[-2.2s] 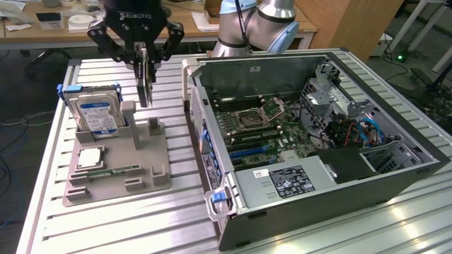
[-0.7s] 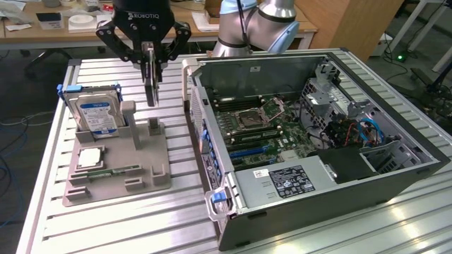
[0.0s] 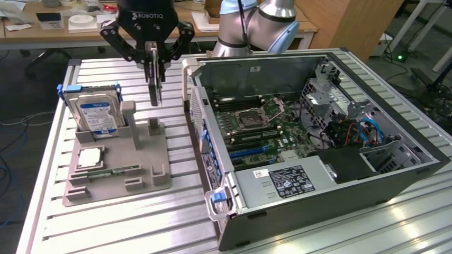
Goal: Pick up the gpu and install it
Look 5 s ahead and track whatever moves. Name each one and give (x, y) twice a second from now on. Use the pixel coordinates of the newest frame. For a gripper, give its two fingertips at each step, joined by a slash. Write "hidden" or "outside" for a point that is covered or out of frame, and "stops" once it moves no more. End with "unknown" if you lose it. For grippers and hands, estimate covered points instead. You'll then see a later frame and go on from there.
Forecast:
graphics card: (154, 75) (157, 74) (159, 74) (162, 74) (164, 74) (166, 73) (169, 73) (171, 73) (172, 73) (175, 73) (177, 73)
gripper: (161, 79)/(150, 80) (163, 79)/(152, 79) (166, 79)/(155, 79) (168, 79)/(157, 79) (170, 78)/(160, 79) (173, 78)/(162, 79) (175, 78)/(164, 78) (176, 78)/(166, 78) (178, 78)/(167, 78) stops

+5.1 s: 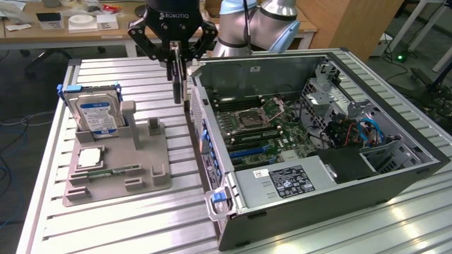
graphics card: (177, 73) (180, 72) (184, 72) (187, 72) (191, 71) (195, 71) (201, 71) (207, 71) (210, 71) (214, 70) (218, 70)
gripper: (181, 78)/(171, 78) (184, 77)/(173, 78) (187, 77)/(176, 78) (190, 77)/(180, 77) (193, 77)/(183, 77) (196, 77)/(186, 77) (199, 76)/(189, 77) (207, 76)/(197, 76) (210, 75)/(200, 76) (214, 75)/(204, 75) (218, 75)/(208, 75)

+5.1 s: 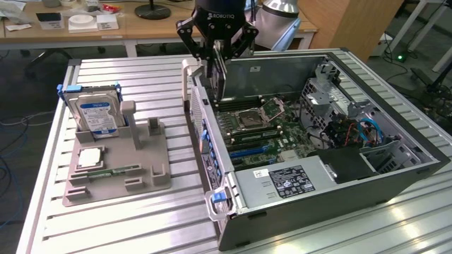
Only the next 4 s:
graphics card: (219, 70) (224, 70) (227, 70) (231, 69) (235, 69) (239, 69) (242, 69) (246, 69) (250, 68)
gripper: (219, 75)/(209, 75) (223, 75)/(213, 75) (227, 74)/(217, 74) (230, 74)/(221, 74) (234, 74)/(224, 74) (237, 73)/(228, 74) (240, 73)/(231, 73) (244, 73)/(235, 73) (247, 73)/(238, 73)

